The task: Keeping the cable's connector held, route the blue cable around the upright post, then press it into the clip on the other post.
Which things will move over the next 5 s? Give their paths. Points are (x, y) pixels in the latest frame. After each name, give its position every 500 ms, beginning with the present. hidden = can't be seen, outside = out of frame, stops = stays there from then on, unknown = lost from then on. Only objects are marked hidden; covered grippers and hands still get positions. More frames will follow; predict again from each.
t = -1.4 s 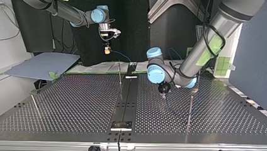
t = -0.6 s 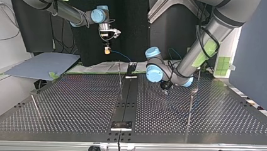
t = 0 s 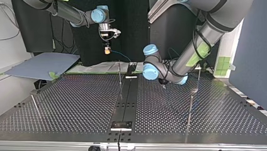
blue cable: (164, 88) (163, 87) (163, 86) (163, 84) (162, 83) stops
robot's left gripper: (166, 84) (163, 82) (156, 79) (149, 75) (141, 72) (137, 69) (132, 64) (130, 60) (130, 61) (128, 62) (127, 63)

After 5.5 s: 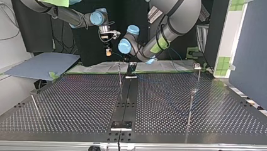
robot's left gripper: (125, 62) (124, 66) (125, 67) (123, 67) (122, 69) (124, 69) (125, 71) (125, 75) (129, 78) (129, 78) (130, 75)
robot's right gripper: (109, 53) (106, 57) (103, 59) (98, 62) (93, 64) (91, 64) (90, 67) (88, 70) (87, 73) stops

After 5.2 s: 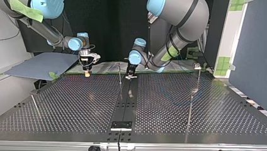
robot's left gripper: (128, 76) (124, 70) (124, 68) (125, 64) (124, 63) (124, 63) (123, 62) (127, 59) (134, 52) (142, 47) (148, 45)

